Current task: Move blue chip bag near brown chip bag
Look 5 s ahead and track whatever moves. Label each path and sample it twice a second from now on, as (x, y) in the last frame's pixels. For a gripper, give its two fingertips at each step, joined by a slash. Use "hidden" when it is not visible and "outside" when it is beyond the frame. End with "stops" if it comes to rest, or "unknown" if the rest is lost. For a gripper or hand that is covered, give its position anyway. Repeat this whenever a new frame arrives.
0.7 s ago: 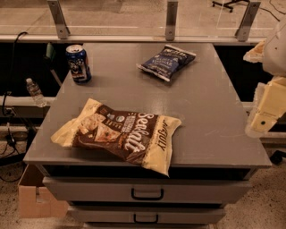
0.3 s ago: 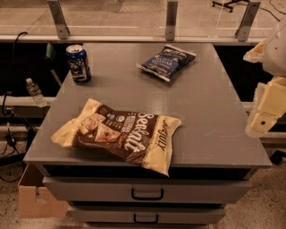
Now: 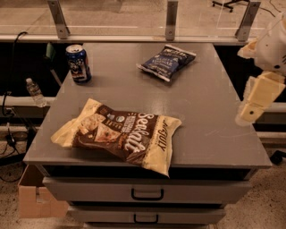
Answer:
blue chip bag: (167, 62) (167, 62) (167, 62) (167, 62) (165, 62) (162, 62) (164, 65) (169, 73) (167, 84) (162, 95) (158, 103)
robot gripper: (242, 123)/(239, 54) (213, 100)/(219, 45) (189, 89)/(200, 45) (171, 86)/(184, 48) (163, 83)/(175, 51) (161, 78)/(168, 57) (166, 72)/(169, 64) (175, 74)/(176, 66) (175, 82)/(174, 72) (172, 92)/(169, 77) (171, 99)/(162, 76)

